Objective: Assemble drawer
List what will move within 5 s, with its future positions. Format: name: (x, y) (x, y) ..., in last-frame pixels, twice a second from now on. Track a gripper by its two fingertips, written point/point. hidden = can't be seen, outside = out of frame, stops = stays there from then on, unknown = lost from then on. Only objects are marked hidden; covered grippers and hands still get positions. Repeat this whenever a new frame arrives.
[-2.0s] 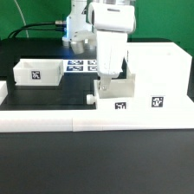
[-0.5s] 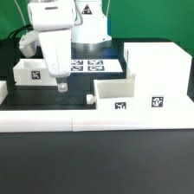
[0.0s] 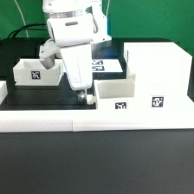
white drawer with knob: (115, 97) (127, 96) (135, 96) (140, 96) (145, 96) (148, 96) stops
gripper: (80, 98)/(77, 85) (95, 98)/(94, 85) (107, 98)/(105, 85) (116, 97)/(113, 84) (114, 96)/(113, 82) (82, 82)/(86, 70) (58, 67)/(67, 57) (56, 68)/(69, 58) (36, 63)/(60, 56) (36, 62)/(64, 58) (41, 63)/(68, 62)

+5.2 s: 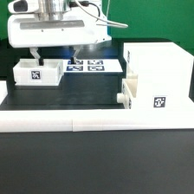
white drawer with knob: (38, 72) (38, 72) (38, 72) (40, 72) (42, 73) (45, 71) (54, 68) (63, 64) (66, 64) (69, 68) (74, 71)
gripper: (42, 65)/(70, 64) (47, 73)/(73, 72) (48, 77)/(74, 75) (55, 76)/(66, 75) (60, 76)/(61, 76) (60, 76)/(62, 76) (73, 70)/(75, 69) (85, 64)/(87, 64) (86, 64)/(87, 64) (86, 66)/(87, 65) (85, 68)/(85, 68)

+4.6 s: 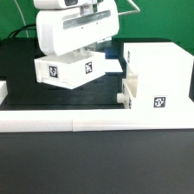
white drawer with knob: (70, 69) (75, 71) (83, 72) (86, 74) (92, 76) (98, 77) (105, 78) (108, 79) (110, 79) (112, 80) (114, 80)
gripper: (86, 66)/(87, 66) (84, 68)/(85, 68) (84, 69)/(84, 69) (84, 70)/(84, 69) (93, 74)/(93, 73) (94, 74)/(94, 74) (100, 74)/(100, 73) (104, 74)/(103, 73) (106, 75)/(106, 74) (106, 75)/(106, 75) (111, 75)/(111, 74)

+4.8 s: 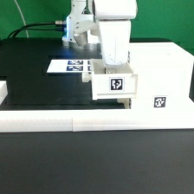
gripper: (109, 75)/(109, 74) (112, 75)/(112, 74) (110, 76)/(110, 75) (107, 76)/(107, 75) (109, 76)/(109, 75) (108, 75)/(108, 75) (109, 75)/(108, 75) (109, 75)/(109, 75) (111, 75)/(110, 75) (112, 76)/(110, 72) (113, 63)/(108, 54)

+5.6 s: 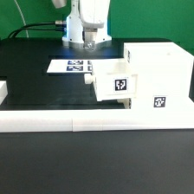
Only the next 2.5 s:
white drawer with knob: (116, 80) (116, 80) (116, 80) (121, 80) (133, 79) (145, 79)
gripper: (88, 48)/(86, 41) (76, 64)/(73, 55) (75, 80)/(73, 68) (85, 80)/(85, 67) (98, 80)/(99, 66) (112, 80)/(114, 66)

